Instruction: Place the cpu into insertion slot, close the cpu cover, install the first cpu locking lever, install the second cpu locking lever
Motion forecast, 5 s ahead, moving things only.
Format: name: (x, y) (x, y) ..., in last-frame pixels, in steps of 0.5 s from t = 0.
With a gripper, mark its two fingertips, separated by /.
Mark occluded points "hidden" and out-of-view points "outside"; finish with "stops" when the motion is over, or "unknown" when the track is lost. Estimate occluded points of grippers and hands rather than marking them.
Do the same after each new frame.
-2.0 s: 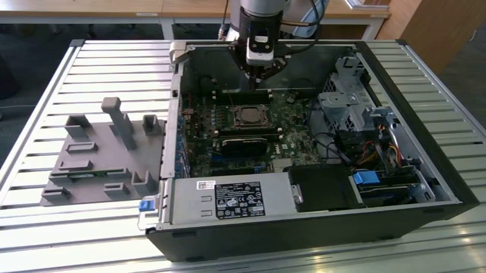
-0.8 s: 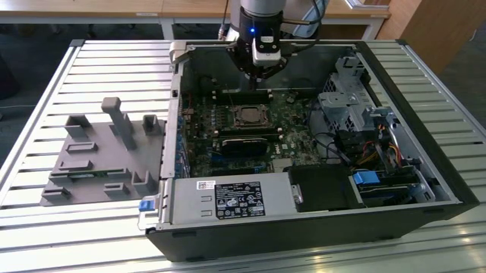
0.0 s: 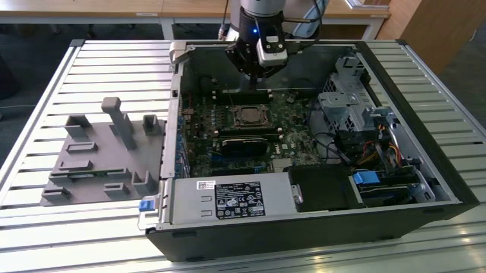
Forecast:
gripper: (256, 101)/(255, 100) (256, 101)/(255, 100) (255, 101)/(255, 101) (255, 101)/(254, 101) (255, 101)/(254, 101) (254, 101)/(253, 101) (249, 101)/(248, 101) (243, 102)/(242, 102) (240, 103)/(239, 104) (237, 105)/(237, 105) (234, 106)/(233, 106)

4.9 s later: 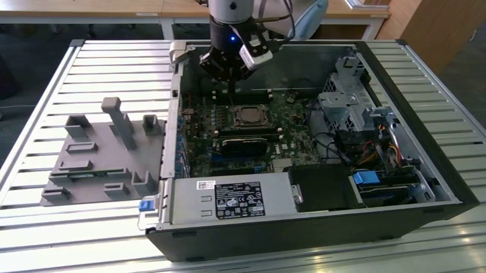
gripper: (234, 106)/(233, 106) (231, 107)/(230, 107) (228, 108)/(227, 108) (226, 107)/(225, 108) (225, 107)/(224, 107) (224, 106)/(223, 106) (224, 105)/(223, 105) (224, 104)/(223, 105) (226, 104)/(225, 104) (230, 104)/(229, 104) (237, 103)/(236, 103)

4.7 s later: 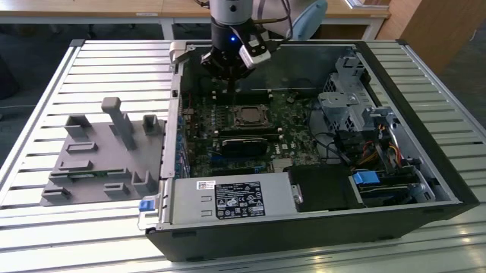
metal cpu locking lever: (235, 98) (242, 99) (246, 100) stops
gripper: (233, 103)/(232, 104) (240, 103)/(239, 103) (243, 102)/(242, 102) (243, 102)/(242, 102) (244, 104)/(243, 104) (247, 104)/(246, 104) (248, 105)/(247, 105) stops

